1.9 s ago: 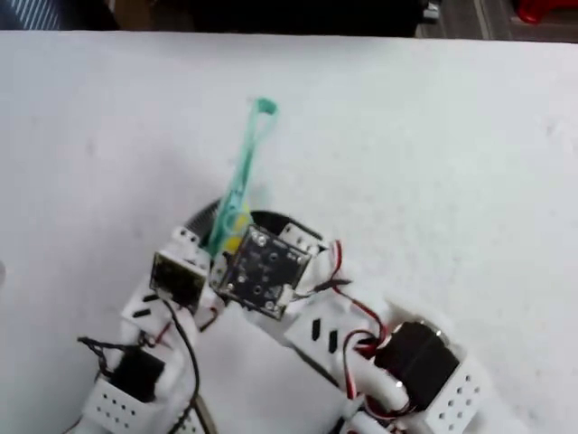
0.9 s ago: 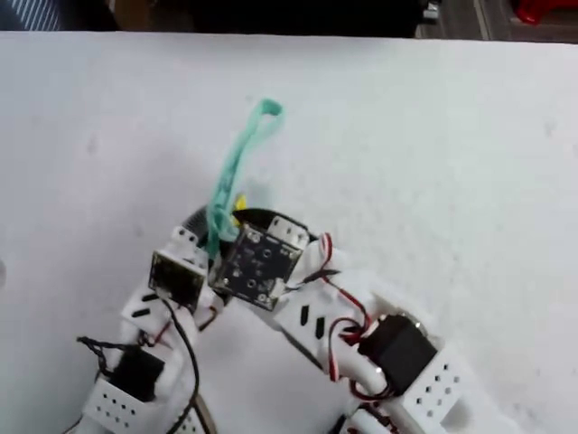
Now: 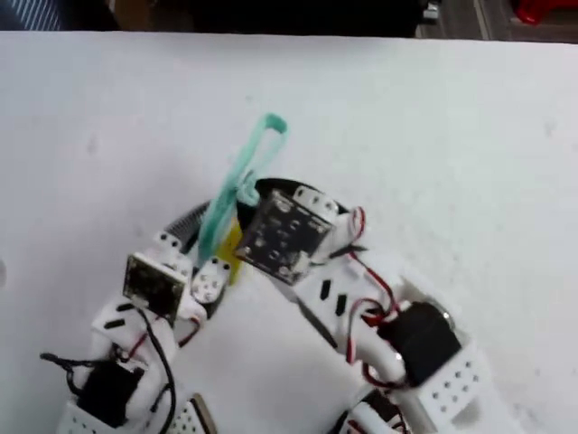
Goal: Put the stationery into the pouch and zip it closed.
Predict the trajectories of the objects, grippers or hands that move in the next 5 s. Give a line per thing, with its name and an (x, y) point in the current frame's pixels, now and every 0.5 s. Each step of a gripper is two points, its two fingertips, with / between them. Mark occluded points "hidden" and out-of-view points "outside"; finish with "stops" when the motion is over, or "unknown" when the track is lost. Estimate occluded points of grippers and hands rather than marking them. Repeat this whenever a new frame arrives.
translucent pouch with teal zipper: (237, 199) (231, 208) (233, 212) (229, 208) (228, 203) (229, 204) (231, 209) (233, 214) (246, 215) stops
left gripper: (219, 200)/(235, 206) (208, 214)/(227, 218) (211, 222)/(230, 226) (206, 216)/(225, 213) (205, 215)/(224, 214) (208, 218)/(227, 218) (212, 224)/(231, 224) (216, 229)/(235, 230) (225, 232)/(243, 235) (220, 231)/(238, 233) (219, 231)/(238, 232)
right gripper: (241, 194)/(253, 184) (238, 186)/(246, 179) (229, 166)/(237, 161) (245, 154)/(252, 148) (246, 130)/(254, 124) (252, 127)/(260, 122) (256, 138)/(263, 132) (259, 148)/(267, 143) (304, 128)/(312, 122) (339, 112)/(346, 108) (344, 107)/(352, 103)

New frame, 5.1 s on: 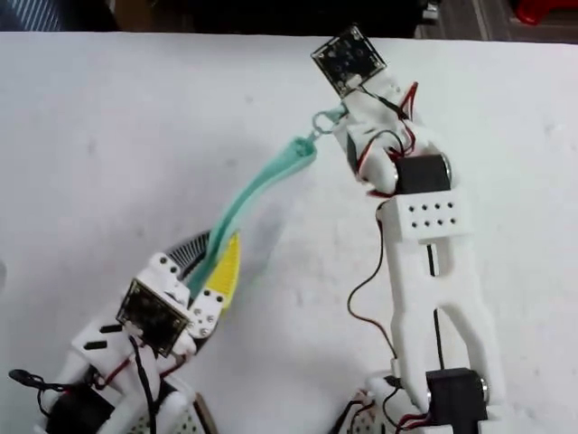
translucent pouch with teal zipper: (246, 212) (238, 183) (205, 154) (241, 127) (261, 174) (271, 202) (261, 216) (261, 222) (270, 222) (282, 190) (278, 187)
brown pen: hidden hidden hidden hidden hidden (233, 204) (226, 210) hidden hidden hidden (245, 182)
green and white glue stick: hidden hidden hidden hidden hidden (264, 192) hidden hidden hidden (275, 213) (279, 196)
left gripper: (219, 231)/(238, 232) (218, 188)/(236, 190) (195, 143)/(209, 153) (254, 97)/(265, 112) (311, 151)/(321, 168) (324, 212)/(340, 236) (309, 237)/(328, 256) (300, 235)/(329, 251) (294, 224)/(341, 239) (253, 167)/(317, 165) (197, 162)/(240, 161)
right gripper: (344, 107)/(351, 102) (390, 126)/(400, 121) (392, 152)/(412, 146) (404, 174)/(418, 172) (422, 184)/(433, 184) (437, 187)/(447, 187) (442, 187)/(452, 187) (443, 188)/(453, 188) (443, 189)/(453, 189) (443, 189)/(453, 189) (430, 192)/(440, 191)

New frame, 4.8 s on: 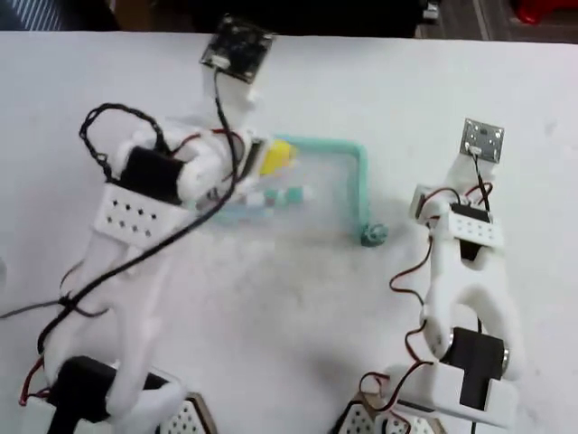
translucent pouch with teal zipper: (278, 187) (278, 187) (280, 187) (283, 196) (280, 205) (278, 209) stops
brown pen: (245, 182) (245, 182) (245, 182) (247, 191) (244, 201) stops
white pen: (252, 187) (252, 187) (252, 187) (255, 197) (253, 208) stops
green and white glue stick: (279, 196) (279, 196) (279, 196) (282, 209) (280, 219) stops
light blue pen: (233, 215) (233, 215) (233, 215) (236, 227) (234, 238) stops
left gripper: (233, 156)/(294, 150) (143, 172)/(158, 178) (175, 190)/(184, 194) (187, 205)/(197, 210) (188, 213)/(200, 219) (173, 185)/(185, 190) (90, 184)/(97, 190) outside outside (103, 241)/(107, 245) (121, 222)/(124, 225)
right gripper: (443, 189)/(453, 189) (411, 196)/(420, 195) (394, 200)/(401, 198) (388, 214)/(395, 212) (381, 218)/(389, 216) (419, 188)/(427, 187) (444, 168)/(454, 168) (477, 289)/(489, 288) (477, 344)/(488, 342) (439, 302)/(449, 299) (396, 245)/(405, 243)

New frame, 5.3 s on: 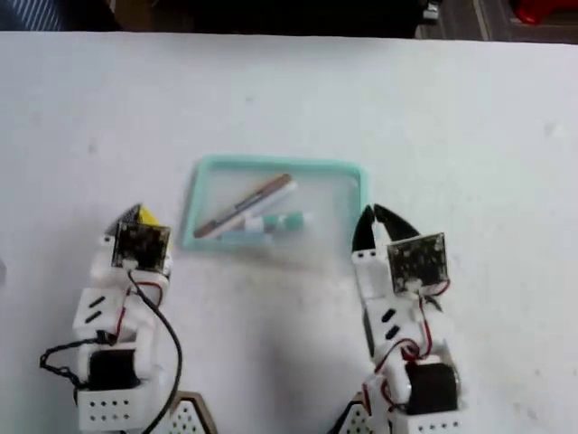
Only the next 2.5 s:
left gripper: (138, 203)/(142, 205) (142, 222)/(146, 224) (143, 259)/(148, 260) (143, 266)/(148, 267) stops
right gripper: (368, 204)/(376, 203) (368, 213)/(374, 212) (374, 265)/(381, 264) (376, 276)/(382, 275) stops

